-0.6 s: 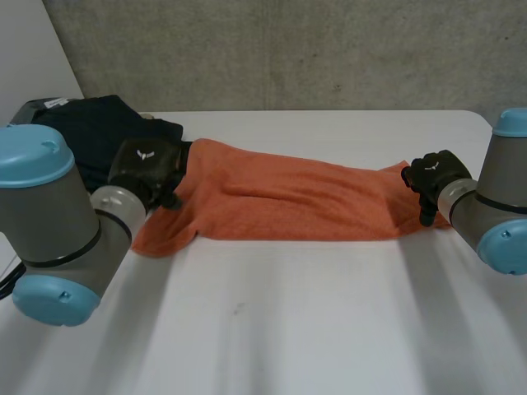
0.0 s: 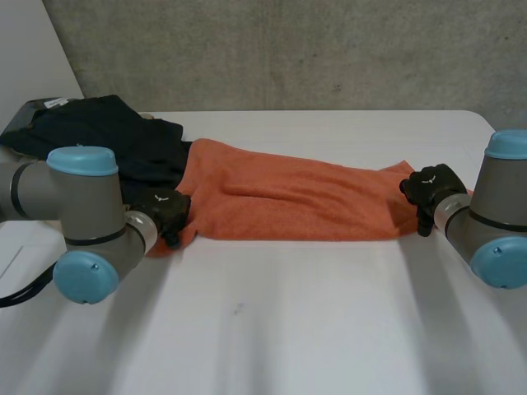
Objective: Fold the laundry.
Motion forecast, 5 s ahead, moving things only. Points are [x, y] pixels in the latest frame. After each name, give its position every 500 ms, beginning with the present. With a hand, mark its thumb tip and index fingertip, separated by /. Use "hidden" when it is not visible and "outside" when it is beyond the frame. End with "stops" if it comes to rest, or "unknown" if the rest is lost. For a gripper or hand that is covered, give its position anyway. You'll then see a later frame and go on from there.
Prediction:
orange towel: [290, 198] [290, 192] [291, 186] [293, 188] [301, 224] [290, 184] [301, 265] [326, 83] [296, 131] [304, 176] [306, 177]
left robot hand: [175, 244]/[184, 225] [169, 188]/[176, 171] [163, 131]/[167, 118] [165, 97]/[167, 86] [197, 154]/[200, 144] [243, 37]/[245, 23] [163, 179]/[175, 168] outside [164, 140]/[166, 131] [161, 184]/[167, 172] [167, 182]/[176, 167]
right robot hand: [424, 233]/[407, 197] [448, 208]/[435, 180] [472, 182]/[463, 163] [479, 166]/[471, 146] [418, 187]/[403, 128] [389, 273]/[381, 216] [454, 241]/[432, 219] [484, 40]/[480, 27] [440, 160]/[432, 143] [444, 220]/[443, 204] [443, 219]/[440, 204]

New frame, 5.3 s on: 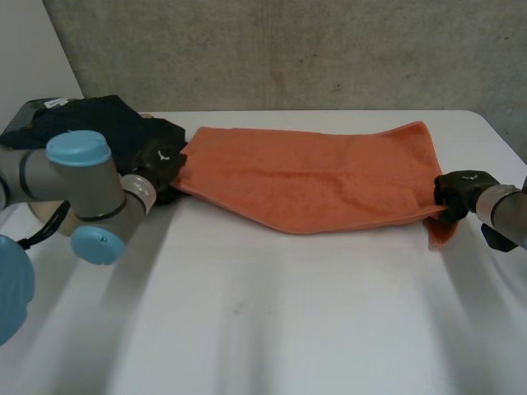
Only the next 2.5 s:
orange towel: [308, 178] [315, 123] [322, 67] [329, 12] [319, 144] [313, 223]
left robot hand: [171, 181]/[182, 163] outside outside outside outside [123, 267]/[138, 251]
right robot hand: [442, 219]/[439, 204] outside outside outside outside [511, 264]/[493, 250]

